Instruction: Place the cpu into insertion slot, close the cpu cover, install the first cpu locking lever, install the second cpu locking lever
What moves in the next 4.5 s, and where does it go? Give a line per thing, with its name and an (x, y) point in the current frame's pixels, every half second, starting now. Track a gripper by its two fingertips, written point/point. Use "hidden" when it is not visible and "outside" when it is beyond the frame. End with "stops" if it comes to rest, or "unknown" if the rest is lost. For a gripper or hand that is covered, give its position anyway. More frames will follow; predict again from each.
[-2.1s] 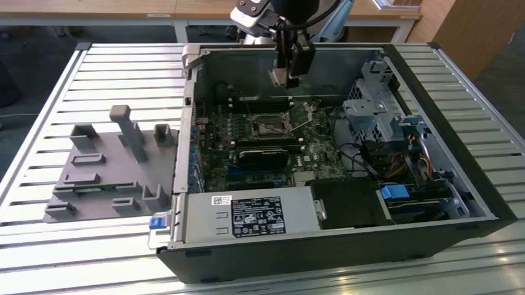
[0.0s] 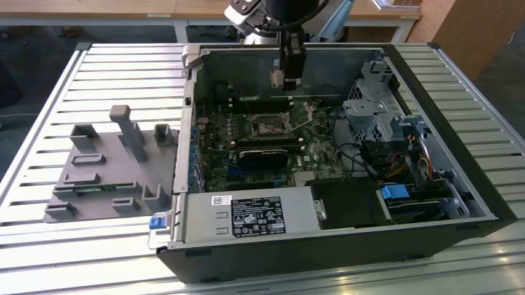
square silver CPU: (285, 78) (285, 79) (285, 80) (285, 81) (285, 82) (285, 84) (285, 87) (284, 89) stops
gripper: (290, 108)/(287, 90) (290, 108)/(287, 91) (289, 109)/(288, 92) (289, 110)/(288, 92) (288, 110)/(289, 93) (287, 112)/(289, 94) (287, 114)/(289, 97) (287, 117)/(288, 100) stops

